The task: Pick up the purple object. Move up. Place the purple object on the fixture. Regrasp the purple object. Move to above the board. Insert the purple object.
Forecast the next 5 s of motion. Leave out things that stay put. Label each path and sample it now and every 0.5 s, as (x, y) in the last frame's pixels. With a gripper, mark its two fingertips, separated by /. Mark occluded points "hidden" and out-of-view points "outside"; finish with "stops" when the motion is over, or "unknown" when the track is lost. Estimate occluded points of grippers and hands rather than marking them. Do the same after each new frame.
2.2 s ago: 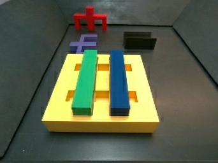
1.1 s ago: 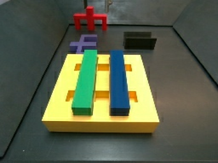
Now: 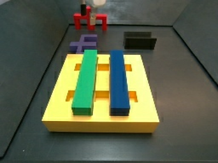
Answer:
purple three-pronged block: (84, 46) (84, 46) (84, 46) (85, 46) (85, 46) (85, 45) (84, 46) (82, 46) (81, 44) (80, 36) (85, 34)
robot gripper: (83, 16)/(93, 25) (80, 23)/(83, 34) (76, 33)/(75, 45) (75, 38)/(72, 51) (76, 41)/(73, 51) (76, 44)/(75, 52) (75, 45)/(73, 52) (73, 46)/(71, 53) (72, 44)/(70, 50) (71, 35)/(69, 42) (76, 33)/(75, 40)

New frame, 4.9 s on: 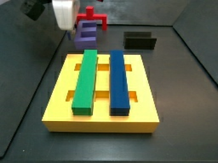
purple three-pronged block: (83, 35) (94, 32) (104, 32) (113, 29) (120, 27) (128, 24) (132, 23) (137, 24) (141, 26) (146, 27) (146, 28)
robot gripper: (74, 33)/(73, 40) (83, 33)/(84, 39) (90, 32)/(94, 37) (99, 30)/(103, 34) (107, 28)/(113, 31) (114, 26)/(123, 28) (121, 25)/(131, 26) (127, 25)/(139, 26) (135, 26)/(146, 25) (142, 27)/(154, 25) (142, 28)/(154, 26)

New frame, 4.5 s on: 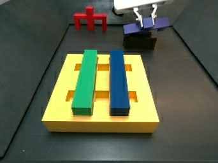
purple three-pronged block: (146, 27) (146, 28) (145, 29) (144, 30) (144, 28) (143, 31) (143, 33) stops
robot gripper: (142, 27)/(154, 25) (142, 28)/(154, 26) (142, 29)/(154, 28) (142, 27)/(153, 27) (141, 26)/(153, 26) (138, 28)/(154, 28) (135, 31)/(155, 31) (134, 30)/(157, 30) (136, 24)/(160, 24) (137, 21)/(161, 20) (136, 21)/(158, 20)

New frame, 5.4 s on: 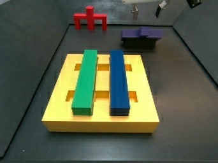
robot gripper: (135, 20)/(157, 18) (134, 19)/(156, 17) (134, 21)/(157, 19) (135, 26)/(159, 25) (135, 29)/(158, 29) (135, 32)/(157, 32) (134, 33)/(156, 33) (134, 32)/(156, 32) (137, 33)/(152, 33) (139, 33)/(150, 33) (139, 33)/(150, 33)

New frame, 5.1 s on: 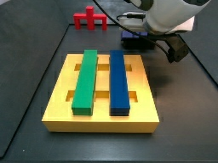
purple three-pronged block: (142, 34) (143, 33) (144, 33) (146, 25) (151, 12) hidden hidden hidden (138, 3) (122, 10) (106, 16)
robot gripper: (139, 33)/(150, 33) (140, 32)/(150, 32) (141, 32)/(151, 32) (143, 23)/(154, 23) (147, 7)/(159, 8) outside outside outside outside outside (93, 3)/(120, 5)

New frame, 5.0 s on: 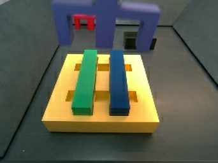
purple three-pronged block: (106, 16) (104, 52) (105, 65) (102, 64) (99, 72) (102, 75) (103, 77) (100, 78) (100, 80) stops
robot gripper: (93, 3)/(120, 5) (92, 43)/(116, 45) (94, 58)/(116, 59) (90, 56)/(113, 57) (88, 64)/(110, 66) (92, 68)/(113, 70) (92, 71)/(113, 72) (90, 73)/(111, 74) (89, 75)/(110, 76) (90, 77)/(111, 78) (90, 77)/(111, 78)

